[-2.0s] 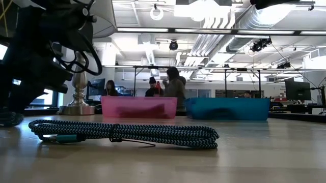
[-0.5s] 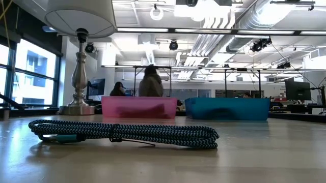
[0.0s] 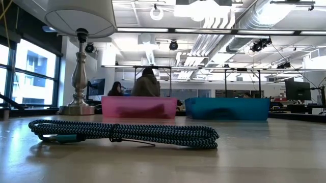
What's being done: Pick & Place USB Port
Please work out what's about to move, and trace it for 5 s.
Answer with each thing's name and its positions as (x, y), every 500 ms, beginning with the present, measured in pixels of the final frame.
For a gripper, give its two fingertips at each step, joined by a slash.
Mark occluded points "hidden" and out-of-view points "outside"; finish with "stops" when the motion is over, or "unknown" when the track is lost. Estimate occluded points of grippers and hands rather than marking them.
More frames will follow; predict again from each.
blue braided USB cable: hidden (202, 1) (202, 1) (202, 2) (206, 6) (222, 10) (218, 15) (186, 26) (196, 14) (206, 2) (207, 2)
robot's right gripper: outside outside outside outside (194, 4)/(193, 4) (223, 20)/(223, 19) (216, 30)/(216, 30) (186, 42)/(186, 42) (190, 23)/(189, 23) outside outside

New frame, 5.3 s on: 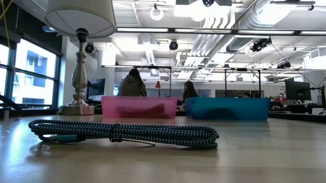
blue braided USB cable: (208, 2) (208, 2) (208, 2) (207, 2) (200, 8) (176, 29) (153, 51) (142, 78) (147, 107) stops
robot's left gripper: outside outside outside outside outside outside (154, 28)/(154, 29) (149, 63)/(149, 65) (144, 63)/(142, 64) (115, 60)/(106, 48) (121, 42)/(105, 33)
robot's right gripper: outside outside outside outside outside (193, 4)/(190, 4) (197, 8)/(194, 7) (198, 10)/(195, 8) (203, 10)/(197, 9) (215, 0)/(203, 5) outside

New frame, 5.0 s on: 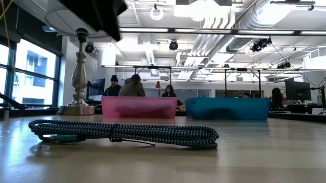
blue braided USB cable: (124, 134) (124, 134) (124, 134) (124, 134) (134, 132) (144, 86) (148, 12) (143, 67) (142, 100) (142, 108) (142, 108)
robot's left gripper: (121, 42)/(105, 33) (123, 91)/(96, 85) (122, 106)/(98, 103) (114, 116)/(87, 114) (111, 146)/(90, 153) (120, 75)/(119, 76) (141, 12)/(141, 12) (138, 72)/(137, 72) (136, 90)/(135, 91) (124, 58)/(122, 57) (118, 15)/(114, 7)
robot's right gripper: outside outside outside/(235, 6) outside/(234, 6) outside/(234, 5) outside/(237, 4) outside (252, 10)/(238, 8) (243, 19)/(232, 16) (244, 19)/(232, 17) (254, 20)/(240, 20)

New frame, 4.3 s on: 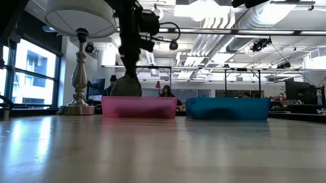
robot's left gripper: (134, 79)/(133, 79) (128, 28)/(127, 23) (55, 20)/(46, 10) outside outside outside outside outside outside outside outside
robot's right gripper: (244, 19)/(232, 17) (250, 21)/(237, 20) (257, 20)/(242, 21) (261, 16)/(245, 18) (284, 6)/(261, 9) (293, 2)/(267, 5) outside/(269, 5) outside/(274, 1) outside/(276, 1) outside outside

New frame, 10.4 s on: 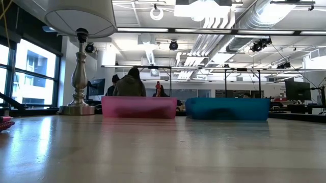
white coiled USB cable: hidden hidden (209, 31) (211, 66) (217, 84) (218, 102) (218, 105) stops
robot's left gripper: outside outside outside/(178, 1) (139, 24)/(137, 26) (129, 39)/(126, 42) (129, 41)/(126, 43) (84, 44)/(77, 39) (79, 38)/(71, 35) (14, 20)/(13, 14) outside outside
robot's right gripper: outside outside (224, 42)/(225, 42) (227, 77)/(227, 77) (233, 90)/(233, 90) (233, 90)/(235, 90) (240, 89)/(241, 89) (264, 52)/(260, 54) (302, 5)/(292, 13) outside outside

